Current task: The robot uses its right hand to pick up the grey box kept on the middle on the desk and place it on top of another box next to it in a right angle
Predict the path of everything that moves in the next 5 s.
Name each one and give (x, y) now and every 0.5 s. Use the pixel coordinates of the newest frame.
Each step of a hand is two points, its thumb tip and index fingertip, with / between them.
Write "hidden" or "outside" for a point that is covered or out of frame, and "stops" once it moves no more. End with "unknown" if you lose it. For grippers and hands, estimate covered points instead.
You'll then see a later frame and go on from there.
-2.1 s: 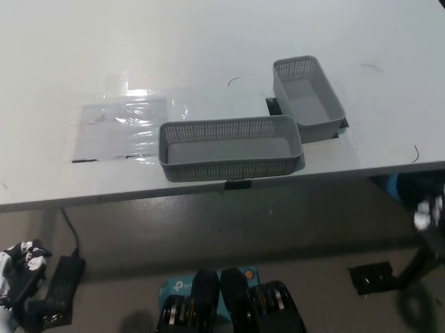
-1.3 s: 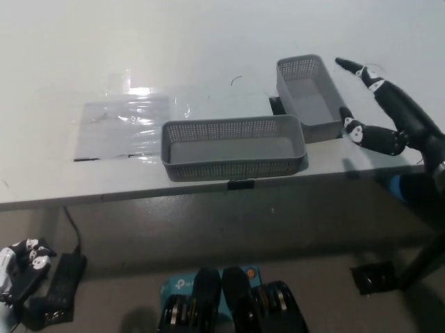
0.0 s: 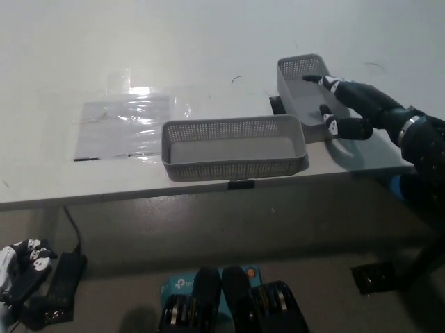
small grey perforated box: (310, 99) (310, 98) (308, 97) (307, 98) (311, 97) (315, 98) (327, 97) (361, 77) (362, 89) (367, 67) (361, 44)
left robot hand: (48, 257)/(56, 255) (45, 254)/(54, 252) (44, 249)/(52, 247) (43, 253)/(52, 250) (44, 259)/(52, 257) (45, 262)/(53, 260) (46, 265)/(55, 264) (42, 274)/(50, 273) (41, 283)/(49, 282) stops
right robot hand: (323, 106)/(303, 78) (323, 132)/(304, 106) (306, 138)/(285, 116) (311, 133)/(287, 114) (323, 132)/(303, 109) (324, 138)/(305, 116) (327, 134)/(314, 113) (345, 114)/(340, 97) (339, 130)/(333, 105) (330, 89)/(334, 71) (326, 65)/(330, 49)

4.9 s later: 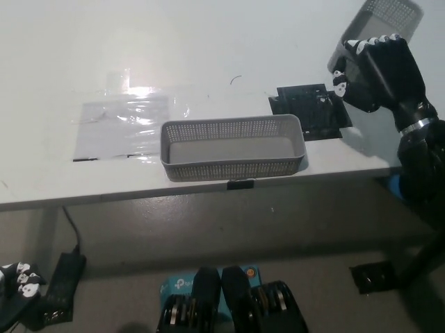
small grey perforated box: (375, 37) (305, 68) (268, 117) (266, 124) (258, 120) (252, 115) (259, 113) (272, 115) (263, 119) (254, 115) (239, 109)
left robot hand: (38, 284)/(46, 282) (48, 282)/(51, 279) (52, 285)/(54, 280) (57, 281)/(59, 274) (60, 279)/(61, 273) (60, 279)/(61, 273) (60, 279)/(61, 273) (60, 278)/(62, 272) (61, 275)/(63, 269) stops
right robot hand: (340, 60)/(344, 44) (272, 84)/(275, 68) (238, 143)/(235, 128) (241, 163)/(236, 150) (236, 165)/(230, 152) (230, 160)/(224, 144) (236, 144)/(233, 126) (244, 148)/(241, 133) (237, 154)/(232, 140) (237, 157)/(227, 133) (247, 172)/(212, 112)

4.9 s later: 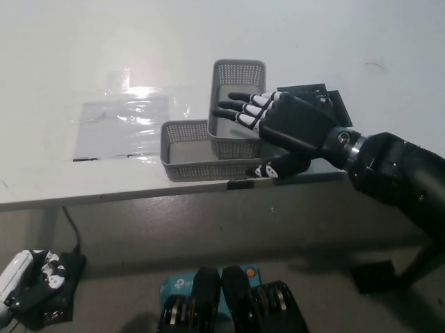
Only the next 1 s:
small grey perforated box: (236, 109) (248, 112) (248, 112)
left robot hand: (63, 276)/(65, 270) (65, 277)/(67, 271) (67, 285)/(68, 277)
right robot hand: (246, 171)/(213, 112) (248, 174)/(211, 110) (302, 156)/(268, 72)

